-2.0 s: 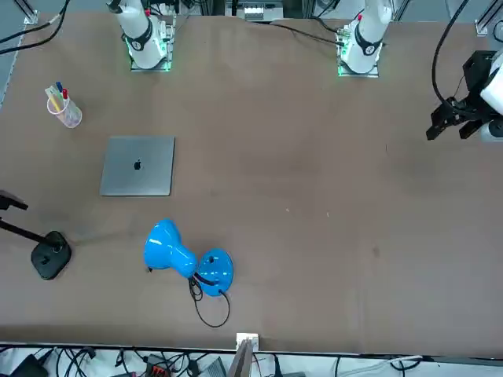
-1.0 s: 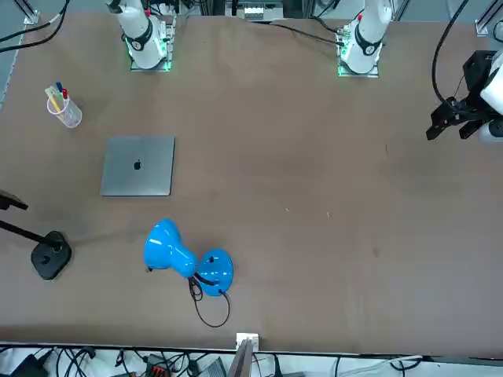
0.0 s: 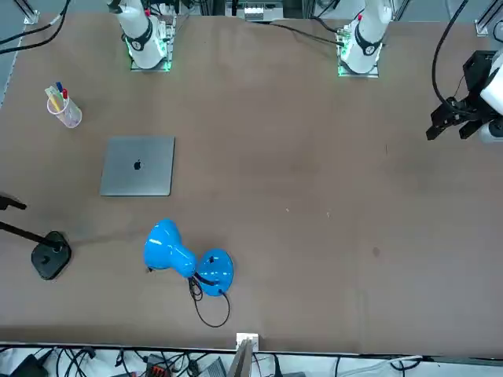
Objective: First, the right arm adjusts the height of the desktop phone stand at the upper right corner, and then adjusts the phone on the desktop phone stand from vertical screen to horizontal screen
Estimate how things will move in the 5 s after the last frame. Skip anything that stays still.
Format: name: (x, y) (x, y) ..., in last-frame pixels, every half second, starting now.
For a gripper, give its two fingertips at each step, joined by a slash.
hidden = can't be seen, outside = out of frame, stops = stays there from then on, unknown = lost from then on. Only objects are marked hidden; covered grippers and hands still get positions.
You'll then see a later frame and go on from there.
black smartphone: (4, 197) (4, 197) (6, 198) (9, 199) (12, 200) (16, 202) (19, 204) (23, 205) stops
left gripper: outside outside (1, 217)/(0, 225) (5, 220)/(3, 227) (11, 223)/(7, 230) (15, 224)/(11, 231) (20, 226)/(15, 232) (25, 227)/(20, 234) (27, 228)/(22, 234) (25, 228)/(21, 234) (21, 227)/(15, 235)

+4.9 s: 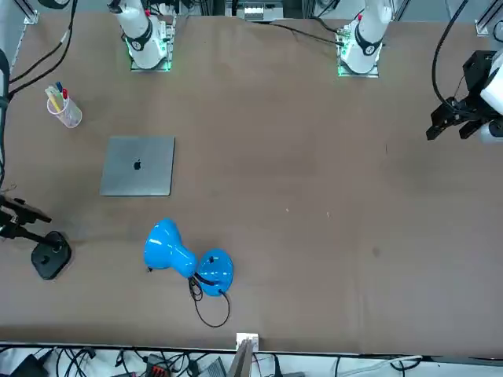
left gripper: (24, 229)/(19, 236) (13, 221)/(2, 232) (29, 212)/(16, 220) (41, 206)/(25, 218) (44, 206)/(23, 224) (38, 206)/(20, 224) (37, 207)/(22, 225) (43, 211)/(30, 229) (41, 211)/(28, 228) (34, 208)/(22, 224) (31, 207)/(19, 221)

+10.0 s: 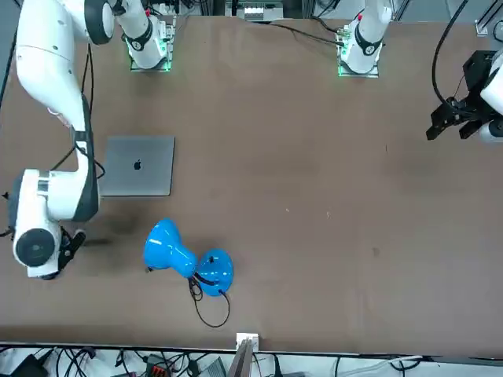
left gripper: (37, 208)/(21, 215) (38, 209)/(21, 214) (40, 210)/(21, 213) (40, 211)/(21, 212) (41, 212)/(21, 211) (42, 213)/(21, 210) (41, 214)/(21, 210) (43, 216)/(19, 209) (51, 219)/(14, 212) (50, 212)/(11, 211) (45, 202)/(8, 210)

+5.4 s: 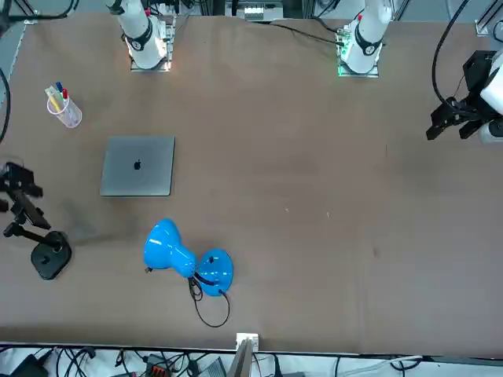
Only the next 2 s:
left gripper: (42, 194)/(6, 209) (52, 160)/(19, 171) (63, 126)/(32, 134) (65, 111)/(34, 117) (67, 112)/(35, 115)

